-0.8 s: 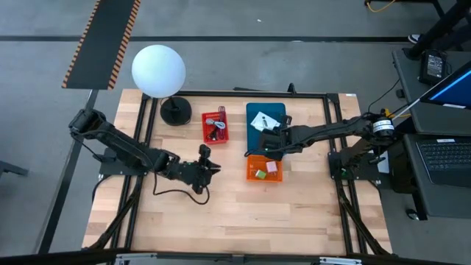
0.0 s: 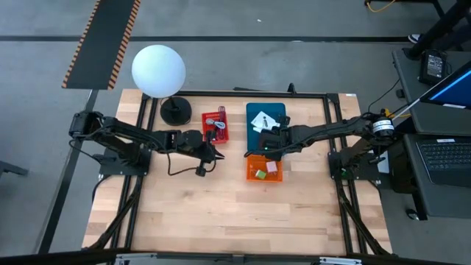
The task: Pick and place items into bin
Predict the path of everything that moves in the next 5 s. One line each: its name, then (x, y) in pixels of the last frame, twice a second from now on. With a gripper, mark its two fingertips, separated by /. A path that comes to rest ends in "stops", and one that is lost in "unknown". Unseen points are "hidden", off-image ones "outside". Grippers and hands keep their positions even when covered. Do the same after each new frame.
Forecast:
white card with battery: (268, 128) (267, 130) (264, 138) stops
robot's left gripper: (224, 158)/(224, 159) (224, 158)/(224, 159) (222, 159)/(222, 160) (224, 147)/(224, 147) (211, 132)/(211, 133) (190, 122)/(190, 122) (183, 120)/(183, 120) (185, 129)/(185, 129) stops
robot's right gripper: (271, 135)/(272, 133) (269, 142)/(270, 138) (267, 144)/(269, 136) (263, 135)/(263, 134) (266, 135)/(266, 135) (260, 127)/(260, 127) (267, 122)/(267, 122) (283, 122)/(283, 122) (291, 128)/(291, 128) (298, 135)/(298, 135) (295, 143)/(295, 143)

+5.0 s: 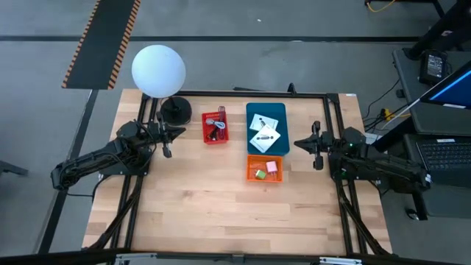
robot's right gripper: (295, 143)/(295, 143) (295, 143)/(295, 143) (295, 150)/(295, 150) (297, 155)/(297, 155) stops

